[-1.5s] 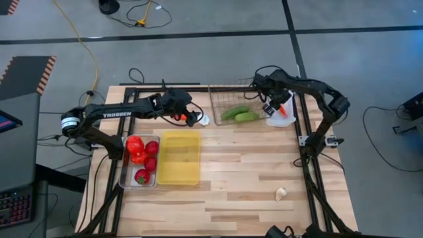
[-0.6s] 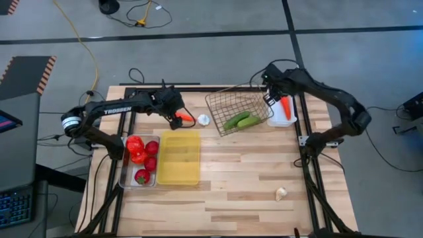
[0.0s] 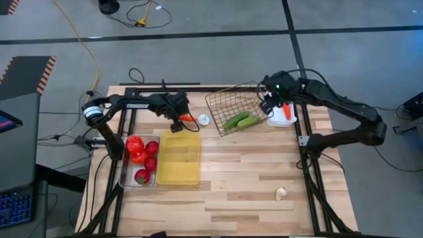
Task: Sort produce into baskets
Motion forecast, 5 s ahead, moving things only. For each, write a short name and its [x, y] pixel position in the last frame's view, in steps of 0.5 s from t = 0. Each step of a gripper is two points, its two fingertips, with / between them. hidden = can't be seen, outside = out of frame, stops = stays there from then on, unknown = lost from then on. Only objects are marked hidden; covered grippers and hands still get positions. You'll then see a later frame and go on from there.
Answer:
orange carrot: [183, 117] [185, 115] [187, 113] [192, 109] [199, 105] [201, 108] [212, 113] [225, 114] [229, 114] [229, 113] [233, 108]
robot's left gripper: [177, 111]/[180, 123] [178, 114]/[179, 121] [178, 115]/[179, 119] [188, 108]/[189, 112] [199, 101]/[200, 106] [196, 105]/[197, 109] [210, 110]/[211, 115] [222, 111]/[223, 117] [225, 111]/[225, 117] [225, 111]/[225, 116] [223, 105]/[224, 114]
robot's right gripper: [263, 97]/[270, 91] [251, 103]/[256, 96] [247, 106]/[252, 99] [243, 108]/[247, 101] [240, 110]/[242, 101] [240, 110]/[242, 101] [234, 116]/[235, 107] [232, 118]/[233, 109] stops

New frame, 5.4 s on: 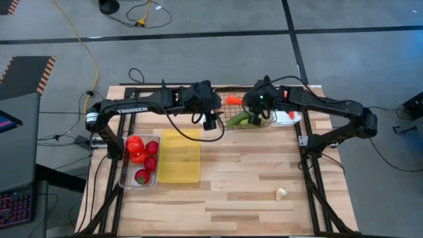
orange carrot: [239, 101] [272, 89] [282, 97] [282, 101] [282, 106] stops
robot's left gripper: [221, 100]/[222, 110] [220, 100]/[222, 111] [218, 102]/[220, 112] [218, 102]/[219, 112] [208, 103]/[210, 112] [202, 107]/[204, 116] [203, 113]/[204, 121] [204, 115]/[205, 122] [203, 114]/[205, 122] [204, 117]/[204, 118] [202, 115]/[202, 115]
robot's right gripper: [245, 105]/[246, 101] [276, 96]/[279, 93] [290, 100]/[294, 98] stops

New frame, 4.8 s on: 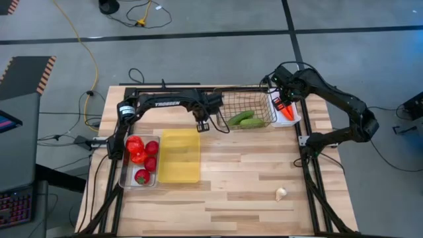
robot's left gripper: [202, 117]/[202, 117] [201, 113]/[201, 114] [195, 127]/[195, 127] [190, 145]/[190, 146] [190, 145]/[191, 147] [190, 140]/[192, 148] stops
robot's right gripper: [287, 102]/[294, 98] [287, 102]/[294, 98] [289, 103]/[296, 99] [285, 108]/[291, 103] [273, 128]/[278, 122] [271, 157]/[271, 149] [272, 172]/[271, 164] [278, 174]/[277, 163] [286, 188]/[283, 175] [287, 202]/[284, 188] [286, 202]/[283, 189]

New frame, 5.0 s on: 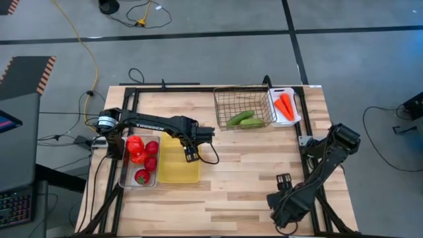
robot's left gripper: [190, 140]/[192, 148] [190, 140]/[192, 148] [189, 140]/[191, 149] [184, 131]/[186, 140] [179, 129]/[180, 139] [173, 135]/[173, 145] [165, 134]/[165, 144] [164, 133]/[165, 143] stops
robot's right gripper: [286, 202]/[283, 189] [284, 197]/[281, 185] [282, 193]/[280, 185] [267, 184]/[265, 176] [234, 163]/[232, 156] [199, 150]/[198, 143] [190, 145]/[190, 135] [187, 144]/[189, 132] [203, 129]/[205, 117] [236, 121]/[241, 111] [255, 125]/[258, 118]

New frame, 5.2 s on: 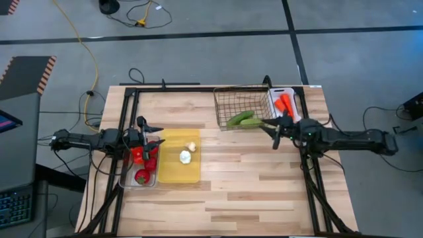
robot's right gripper: [259, 126]/[262, 120] [266, 126]/[267, 123] [265, 132]/[266, 129] [264, 135]/[264, 131] stops

